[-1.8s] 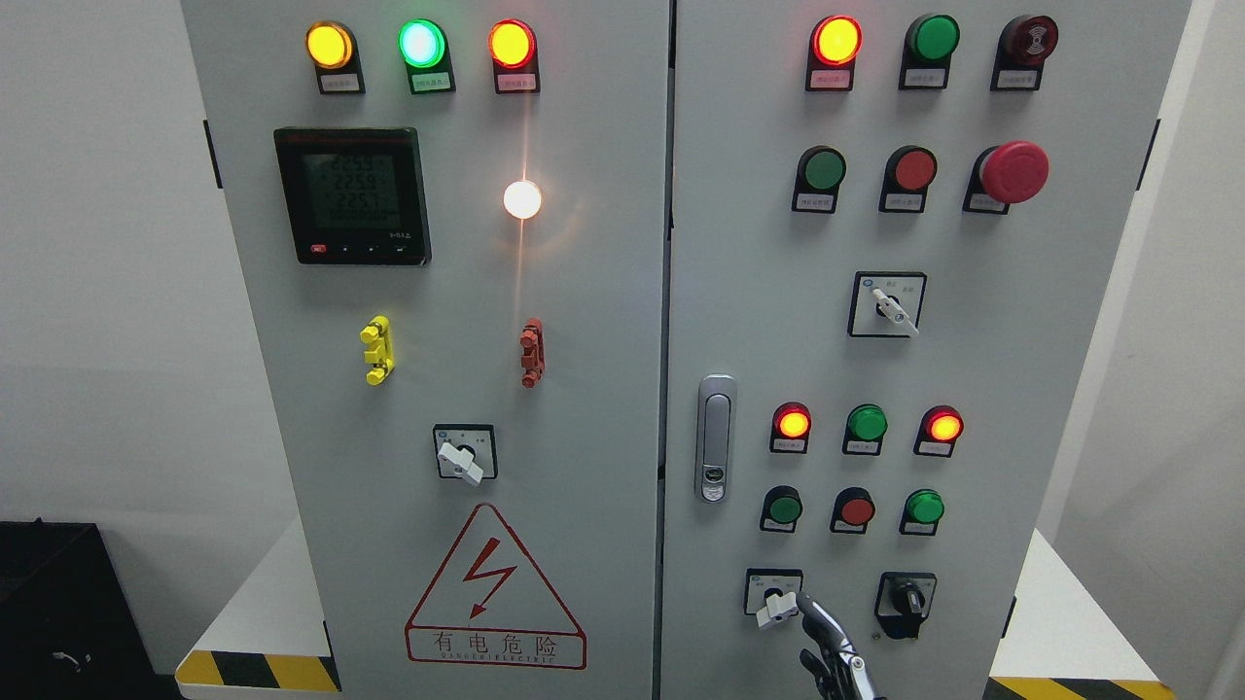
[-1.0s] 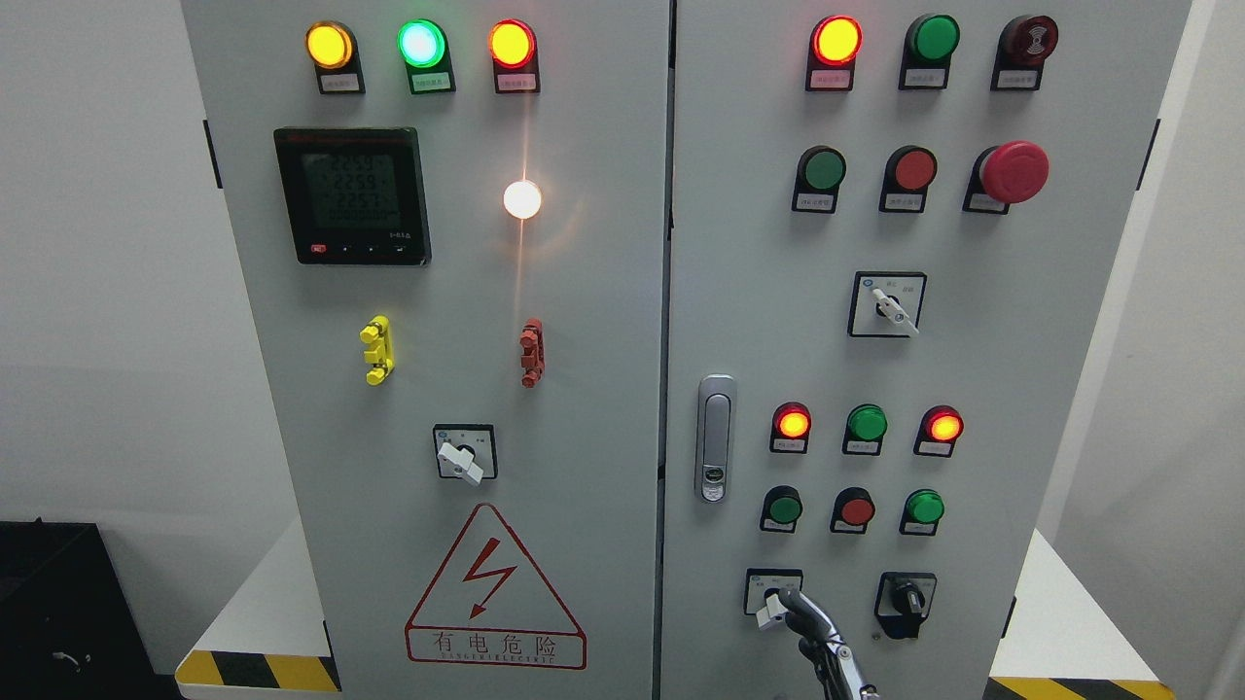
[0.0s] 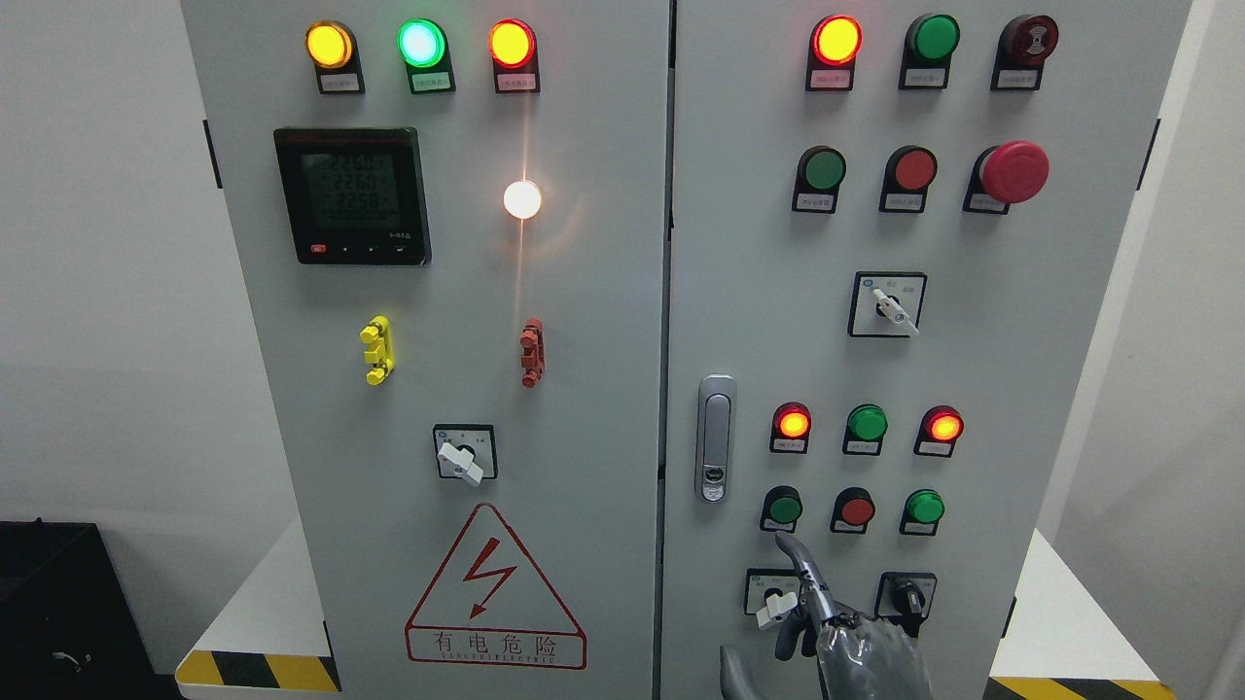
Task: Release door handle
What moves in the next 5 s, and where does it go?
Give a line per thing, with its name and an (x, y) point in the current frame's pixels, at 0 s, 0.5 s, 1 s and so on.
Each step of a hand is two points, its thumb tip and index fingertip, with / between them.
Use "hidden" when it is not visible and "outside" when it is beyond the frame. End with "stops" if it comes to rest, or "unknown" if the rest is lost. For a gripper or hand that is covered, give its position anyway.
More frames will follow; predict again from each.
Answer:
five-fingered robot hand: (728, 647)/(778, 535) (726, 624)/(772, 515) (698, 604)/(739, 498) (674, 586)/(711, 483) (668, 579)/(706, 477) (670, 579)/(706, 478) (668, 579)/(706, 478) (670, 577)/(706, 474) stops

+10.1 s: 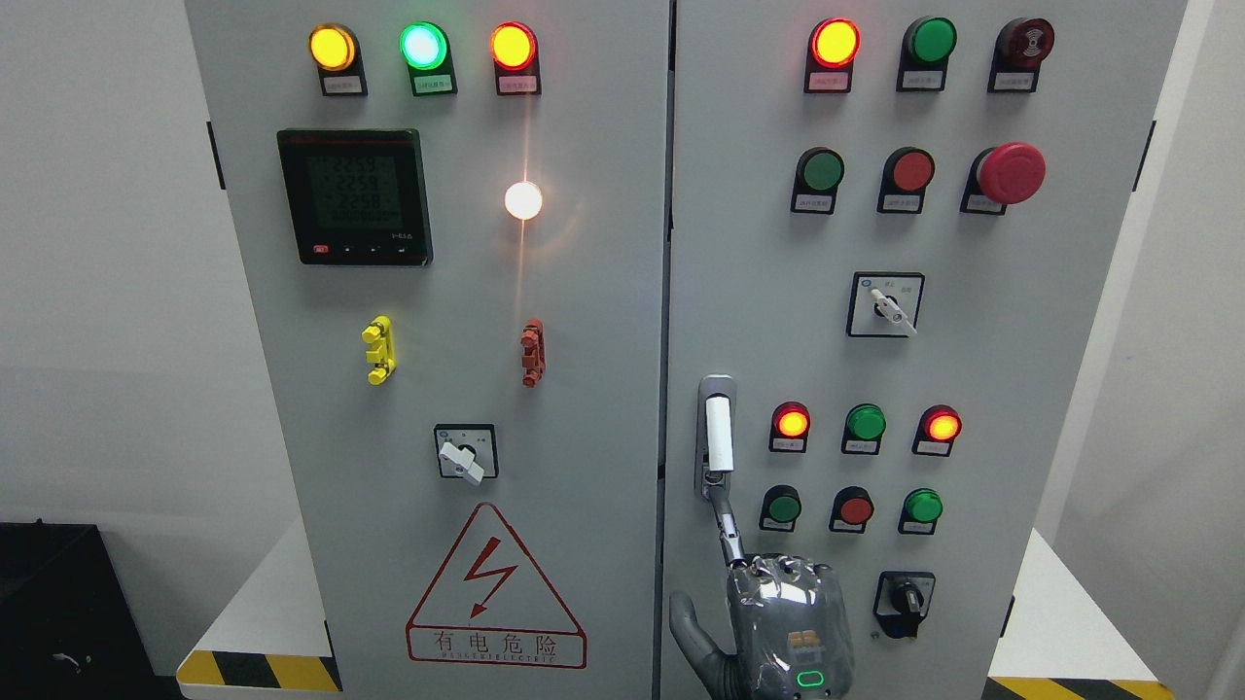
five-fingered robot hand: (677, 595)/(714, 488) (680, 587)/(716, 489) (682, 579)/(717, 490) (682, 578)/(717, 505) (681, 579)/(716, 523) (680, 578)/(721, 545) (679, 576)/(726, 567) (682, 546)/(740, 564) (677, 504)/(742, 533) (673, 481)/(739, 512) (679, 469)/(739, 502)

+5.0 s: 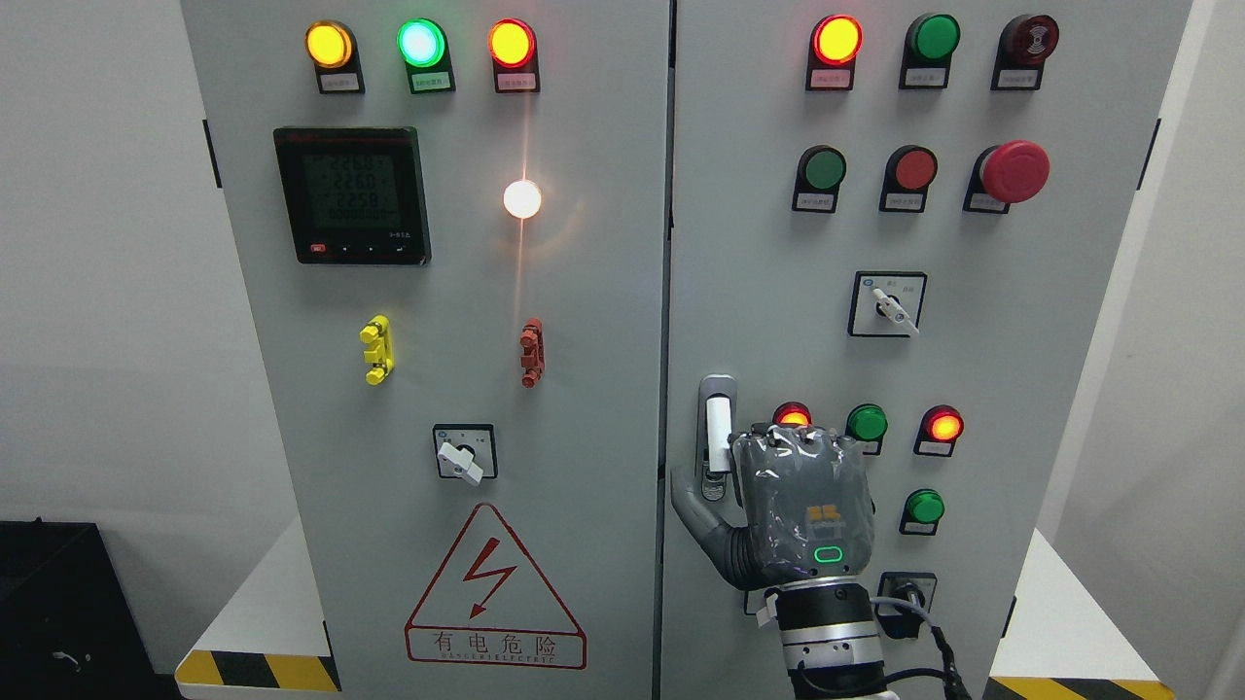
five-fingered robot hand: (679, 469)/(739, 502) (685, 459)/(741, 494) (693, 459)/(748, 494) (698, 460)/(754, 494) (704, 458)/(759, 493) (711, 457)/(765, 491) (719, 455)/(770, 489) (725, 455)/(775, 488) (729, 453)/(779, 486) (731, 453)/(782, 485) (735, 450)/(783, 475)

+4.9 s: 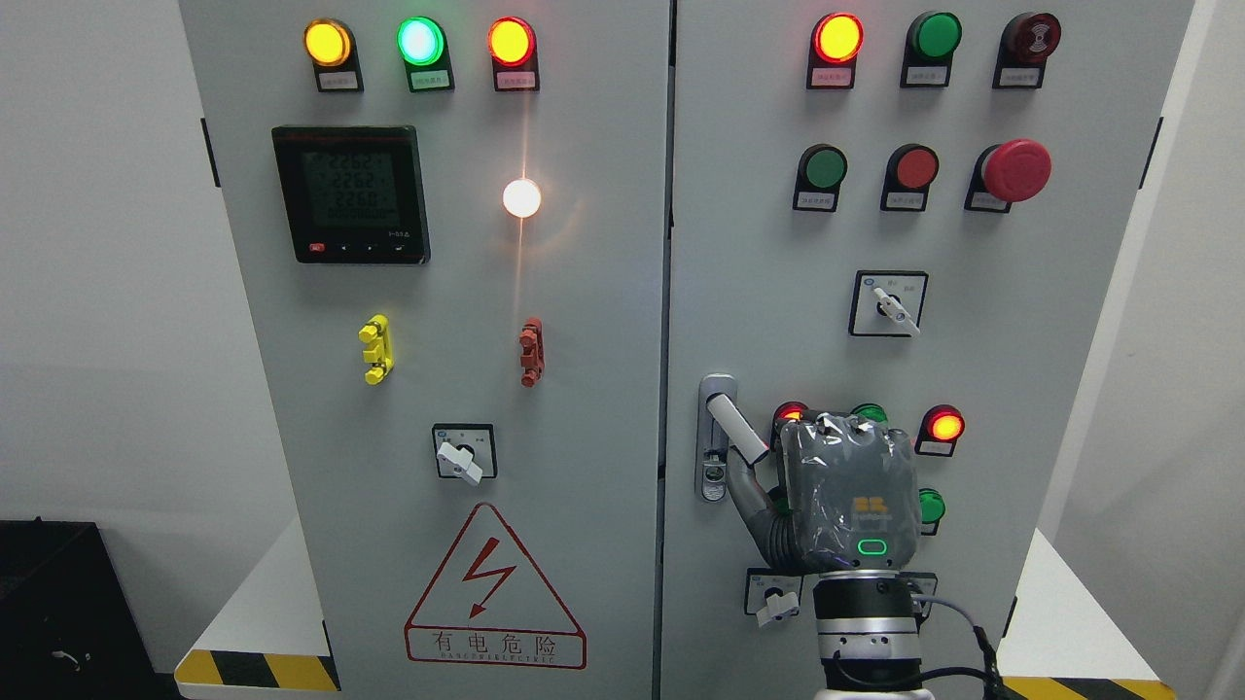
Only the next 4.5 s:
five-fingered robot hand: (733, 451)/(784, 480) (743, 445)/(776, 449) (747, 439)/(776, 445) (751, 437)/(777, 445) (754, 436)/(779, 445) (757, 435)/(781, 445) (762, 451)/(787, 458) (770, 496)/(798, 490) (779, 540)/(810, 523) (809, 569)/(836, 519)

